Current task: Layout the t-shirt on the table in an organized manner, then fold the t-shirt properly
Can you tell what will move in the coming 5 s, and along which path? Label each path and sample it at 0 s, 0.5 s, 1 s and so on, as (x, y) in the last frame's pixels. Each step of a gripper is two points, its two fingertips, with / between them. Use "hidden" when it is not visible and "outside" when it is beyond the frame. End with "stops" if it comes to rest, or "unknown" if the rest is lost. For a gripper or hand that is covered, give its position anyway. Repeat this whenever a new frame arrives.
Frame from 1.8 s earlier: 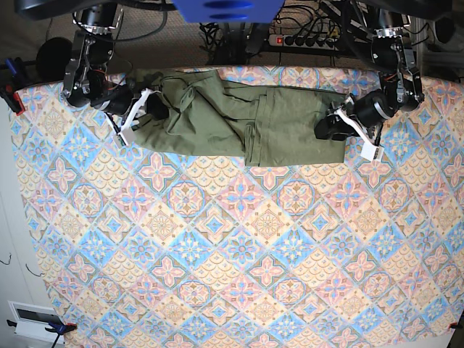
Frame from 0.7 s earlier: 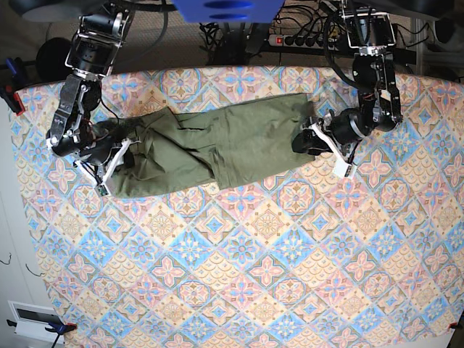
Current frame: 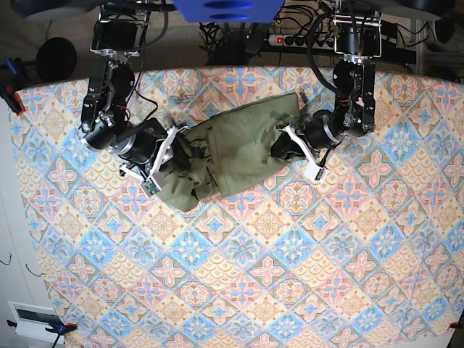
olive green t-shirt: (228, 150) (244, 148) (252, 150) (255, 150) (257, 149) (255, 148) (257, 149) (261, 142) (261, 142) (258, 144) (250, 150)
robot's left gripper: (277, 146)/(273, 145) (274, 162)/(271, 162) (276, 168)/(273, 167) (308, 176)/(304, 176) (325, 147)/(321, 147) (311, 134)/(308, 134) (303, 133)/(300, 132) (319, 130)/(316, 130) (281, 115)/(277, 113) (274, 109)/(270, 108) (284, 142)/(280, 141)
robot's right gripper: (189, 159)/(186, 160) (238, 156)/(236, 158) (262, 152)/(260, 155) (279, 132)/(272, 145) (274, 146)/(266, 159) (241, 180)/(235, 185) (268, 148)/(266, 150) (283, 144)/(282, 146) (257, 187)/(255, 189) (233, 192)/(232, 193) (202, 169)/(200, 171)

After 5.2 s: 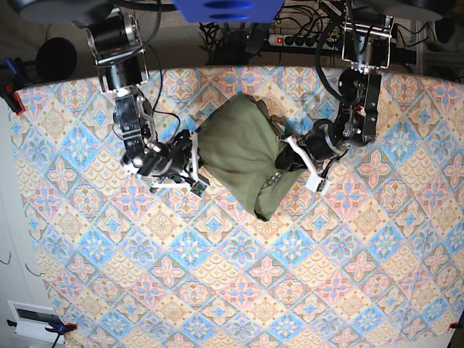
olive green t-shirt: (246, 154) (238, 161) (239, 162) (235, 167) (230, 171) (227, 173) (227, 173) (220, 175) (182, 185) (149, 188) (136, 187)
robot's left gripper: (281, 160)/(277, 159) (286, 198)/(282, 197) (286, 153)/(283, 152) (268, 169)/(264, 168) (255, 189)/(251, 188) (320, 176)/(316, 176) (332, 164)/(328, 164) stops
robot's right gripper: (190, 154)/(188, 156) (164, 151)/(163, 152) (173, 149)/(171, 150) (173, 130)/(171, 132) (171, 130)/(168, 132) (229, 146)/(226, 148) (270, 142)/(269, 143) (265, 137)/(264, 138) (213, 157)/(212, 157) (172, 162)/(172, 162) (170, 150)/(170, 151)

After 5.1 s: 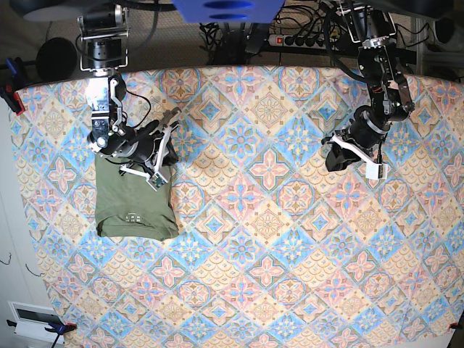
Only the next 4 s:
robot's left gripper: (329, 162)/(325, 162) (329, 162)/(325, 162) (332, 163)/(328, 163) (378, 131)/(374, 130) (408, 67)/(407, 67) (382, 18)/(381, 18) (338, 13)/(337, 13) (308, 19)/(307, 19) (279, 28)/(278, 28)
robot's right gripper: (170, 150)/(170, 150) (168, 143)/(168, 143) (165, 142)/(165, 142) (144, 102)/(144, 102) (115, 53)/(114, 53) (118, 4)/(118, 4) (133, 1)/(133, 1) (160, 10)/(159, 10) (153, 12)/(153, 12)

